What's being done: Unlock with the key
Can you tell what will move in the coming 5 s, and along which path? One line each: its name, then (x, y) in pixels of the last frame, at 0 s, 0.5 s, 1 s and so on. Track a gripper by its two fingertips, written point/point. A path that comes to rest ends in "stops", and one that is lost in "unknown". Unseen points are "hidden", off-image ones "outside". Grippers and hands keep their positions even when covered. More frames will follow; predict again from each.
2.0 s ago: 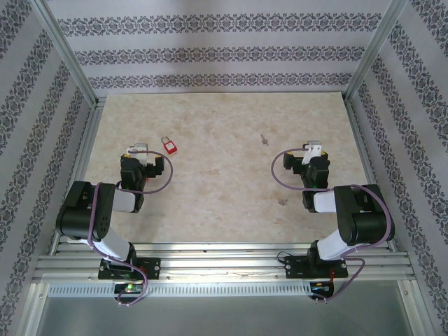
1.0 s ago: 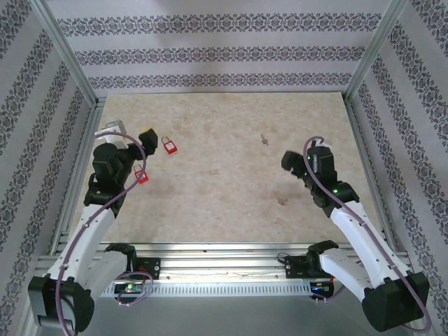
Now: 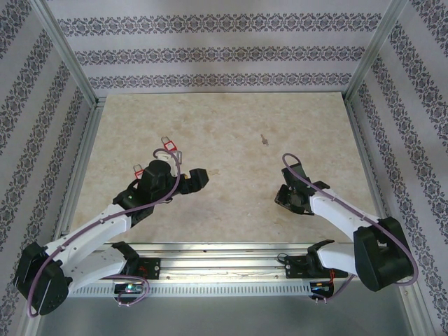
small silver key: hidden hidden hidden (252, 188) (249, 189) (247, 188) (246, 186) (236, 174) (230, 169) (227, 170) (226, 171)
robot's left gripper: (188, 177)/(207, 174) (203, 182)/(220, 178) (237, 188)/(246, 178) (252, 195)/(254, 179) (250, 190)/(251, 176) (247, 184)/(248, 176) (246, 177)/(246, 177) (239, 169)/(239, 169) (227, 157)/(227, 157) stops
robot's right gripper: (280, 200)/(286, 203) (285, 201)/(285, 201) (277, 187)/(277, 187) (261, 181)/(261, 181) (252, 184)/(252, 184) (250, 187)/(250, 187) (247, 190)/(247, 190) (237, 182)/(248, 187) (225, 169)/(231, 175) (226, 168)/(228, 171) (226, 170)/(226, 170)

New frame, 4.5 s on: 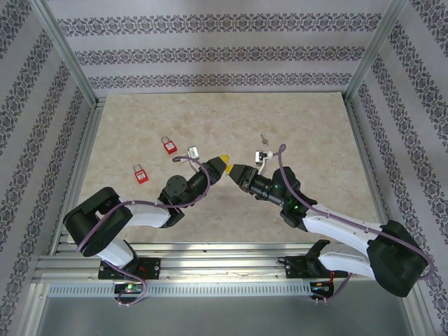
red padlock: (141, 174) (141, 174) (141, 174) hidden (141, 174) (141, 174) (146, 173) (173, 168) (192, 162) (194, 162) (196, 165)
small silver key: (227, 170) (226, 171) (224, 171) (227, 176) (231, 180) (232, 183) (231, 184) (220, 180) (206, 174) stops
robot's left gripper: (227, 157)/(227, 157) (227, 157)/(227, 157) (210, 170)/(216, 160) (144, 174)/(166, 161) (131, 183)/(150, 174) (136, 179)/(149, 172) (139, 178)/(145, 174) (177, 163)/(181, 158) (193, 164)/(194, 158) (196, 165)/(196, 158) (198, 167)/(198, 160)
robot's right gripper: (226, 168)/(228, 171) (226, 170)/(226, 170) (226, 176)/(226, 176) (231, 182)/(231, 182) (235, 186)/(235, 186) (236, 188)/(236, 188) (237, 190)/(237, 190) (223, 181)/(223, 181) (209, 178)/(209, 178) stops

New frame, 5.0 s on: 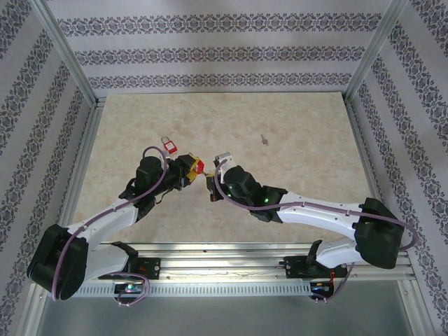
red padlock: (196, 165) (196, 165) (197, 165) (197, 165) (197, 165) (199, 165) (199, 157) (198, 145) (197, 139) (198, 142) (213, 158)
small silver key: (205, 174) (205, 173) (206, 173) (206, 174) (206, 172) (207, 172) (207, 166) (207, 156) (205, 150) (205, 156) hidden
robot's left gripper: (198, 167)/(198, 160) (198, 167)/(199, 161) (199, 168)/(200, 161) (199, 169)/(200, 163) (199, 168)/(200, 162) (202, 170)/(203, 164) (200, 164)/(202, 158) (199, 146)/(200, 143) (198, 140)/(199, 140) (198, 147)/(201, 148) (210, 160)/(216, 164)
robot's right gripper: (208, 177)/(208, 177) (209, 176)/(209, 176) (208, 176)/(208, 176) (209, 176)/(209, 176) (209, 175)/(209, 175) (206, 176)/(206, 176) (207, 169)/(207, 169) (206, 154)/(206, 154) (205, 150)/(205, 150) (226, 147)/(226, 156) (232, 148)/(241, 149)

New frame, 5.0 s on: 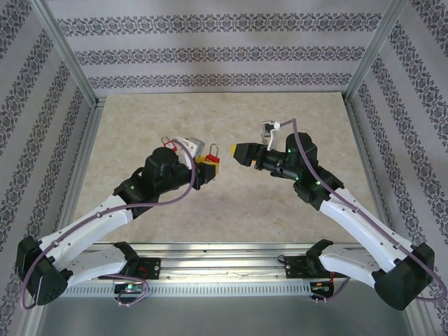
red padlock: (213, 158) (218, 169) (223, 175) (223, 181) (223, 187) (227, 191) (227, 192) (229, 193) (231, 194) (228, 195) (228, 197)
robot's left gripper: (210, 160)/(217, 165) (215, 171)/(221, 176) (219, 174)/(225, 180) (223, 175)/(230, 181) (215, 184)/(221, 191) (220, 188)/(226, 194) (222, 189)/(227, 195) (223, 191)/(229, 197) (225, 193)/(230, 199) stops
robot's right gripper: (231, 148)/(241, 149) (224, 164)/(230, 163) (227, 164)/(227, 164) (236, 165)/(236, 165) (245, 150)/(253, 155) (233, 171)/(241, 173) (231, 179)/(235, 179) (236, 179)/(236, 179) (242, 179)/(242, 179) (245, 167)/(254, 172) (239, 172)/(248, 175)

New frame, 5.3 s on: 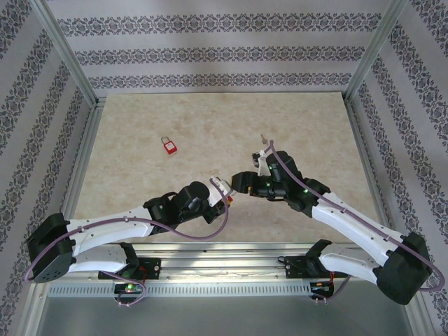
small silver key: hidden hidden hidden hidden hidden (195, 211) (200, 209) (204, 207) (207, 207) stops
robot's left gripper: (223, 195)/(228, 201) (223, 195)/(228, 201) (225, 196)/(230, 202) (215, 197)/(220, 201) (197, 194)/(203, 198) (198, 200)/(204, 204) (204, 196)/(210, 200) (208, 193)/(214, 197) (212, 192)/(220, 197) (209, 184)/(225, 191) (195, 174)/(212, 177)
robot's right gripper: (230, 182)/(240, 185) (228, 182)/(238, 185) (225, 176)/(235, 179) (228, 172)/(240, 177) (237, 172)/(251, 177) (242, 177)/(256, 182) (246, 179)/(260, 184) (248, 181)/(263, 186) (249, 181)/(263, 186) (249, 181)/(263, 186) (251, 183)/(266, 188)

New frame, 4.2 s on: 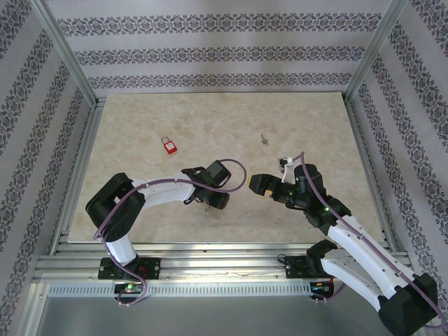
robot's left gripper: (210, 195)/(222, 201) (203, 175)/(221, 180) (184, 173)/(202, 175) (155, 161)/(175, 155) (153, 161)/(174, 155) (151, 162)/(172, 156) (151, 162)/(172, 157) (151, 164)/(172, 159) (172, 168)/(190, 165) (179, 167)/(197, 165) (178, 168)/(196, 166)
robot's right gripper: (249, 181)/(263, 186) (249, 181)/(263, 186) (254, 185)/(272, 192) (263, 162)/(281, 168) (264, 146)/(273, 151) (263, 141)/(270, 145) (262, 143)/(270, 147) (266, 144)/(266, 144) (267, 148)/(267, 148) (261, 134)/(268, 135) (260, 138)/(267, 138)

